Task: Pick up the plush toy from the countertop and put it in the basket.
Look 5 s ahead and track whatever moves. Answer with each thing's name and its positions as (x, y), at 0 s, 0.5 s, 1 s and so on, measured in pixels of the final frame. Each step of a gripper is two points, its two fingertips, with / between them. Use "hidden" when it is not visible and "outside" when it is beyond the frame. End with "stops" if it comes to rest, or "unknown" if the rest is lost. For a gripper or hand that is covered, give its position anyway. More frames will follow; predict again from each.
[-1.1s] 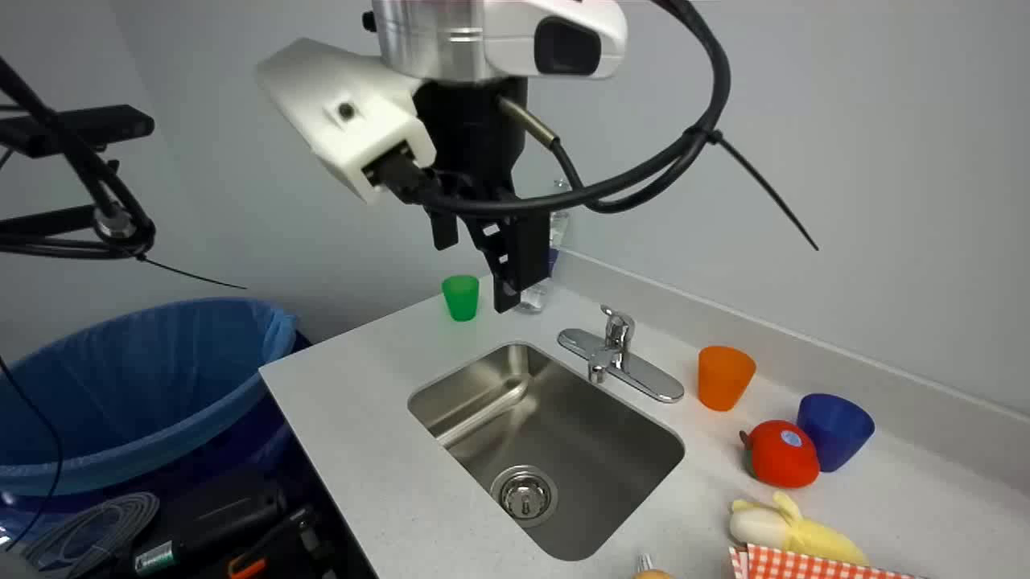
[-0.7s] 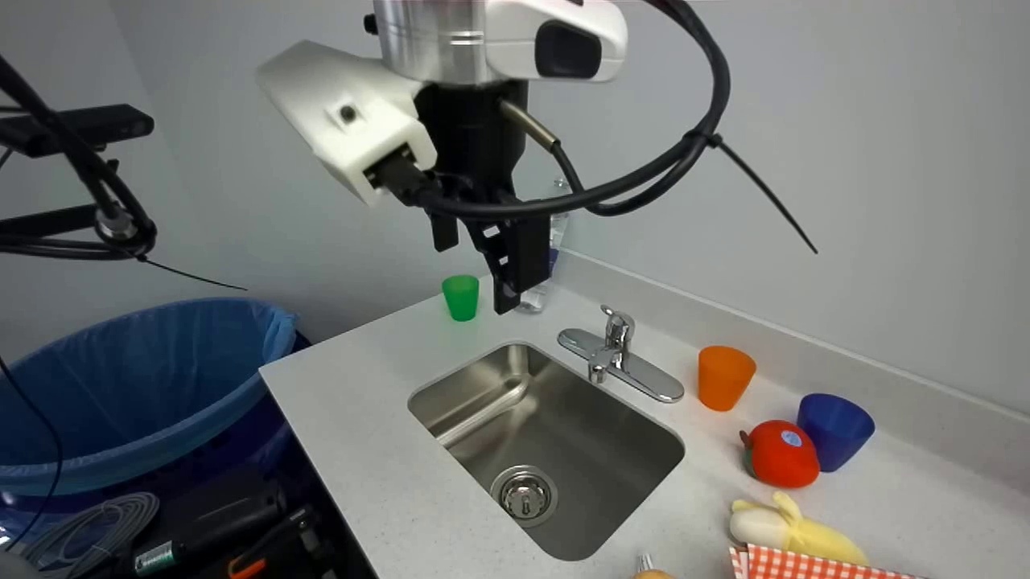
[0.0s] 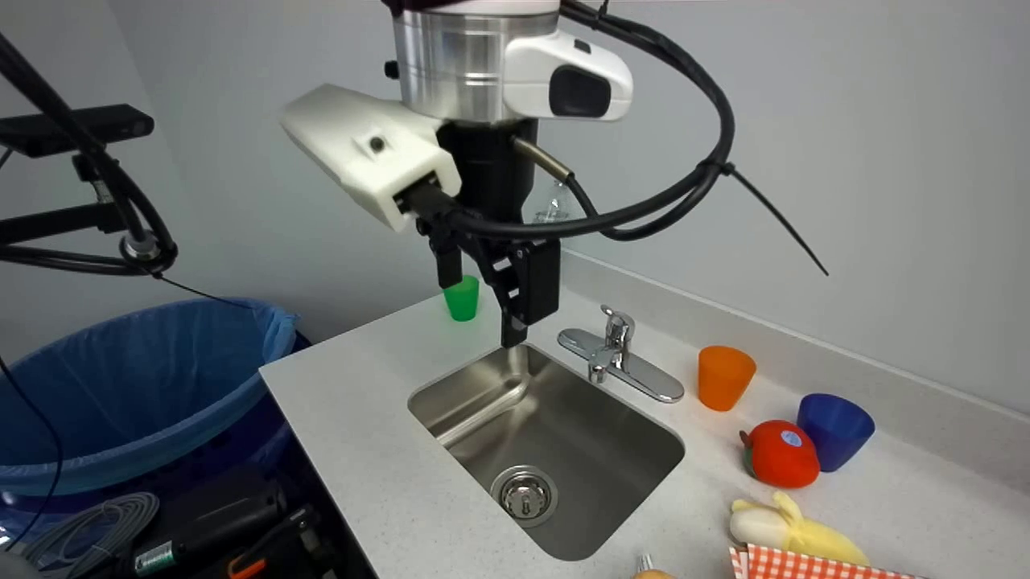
plush pineapple toy: (649, 576) (649, 576) (649, 576) (649, 576) hidden hidden hidden hidden hidden (687, 535) (732, 450)
gripper: (512, 342)/(454, 289) (576, 406)/(505, 354) (662, 499)/(576, 433) outside/(606, 523) outside/(584, 553) outside/(597, 530) outside/(622, 545) outside outside (654, 505)/(649, 500) (711, 394)/(706, 390)

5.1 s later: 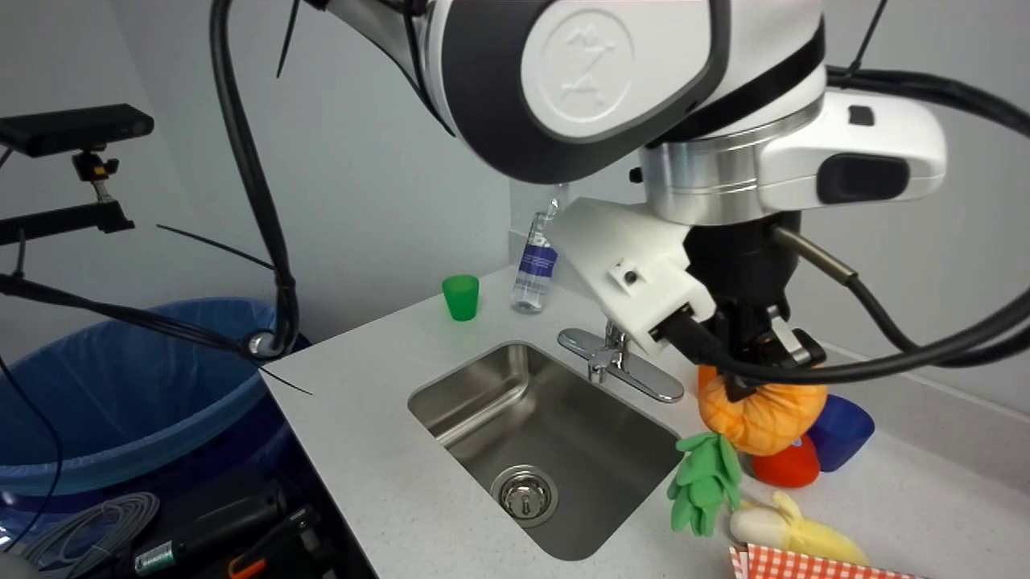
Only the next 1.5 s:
plush pineapple toy: (744, 428) (873, 518) (837, 540) (792, 556)
gripper: (741, 396)/(735, 391) (865, 482)/(859, 474) (878, 540)/(849, 491) (885, 577)/(824, 462)

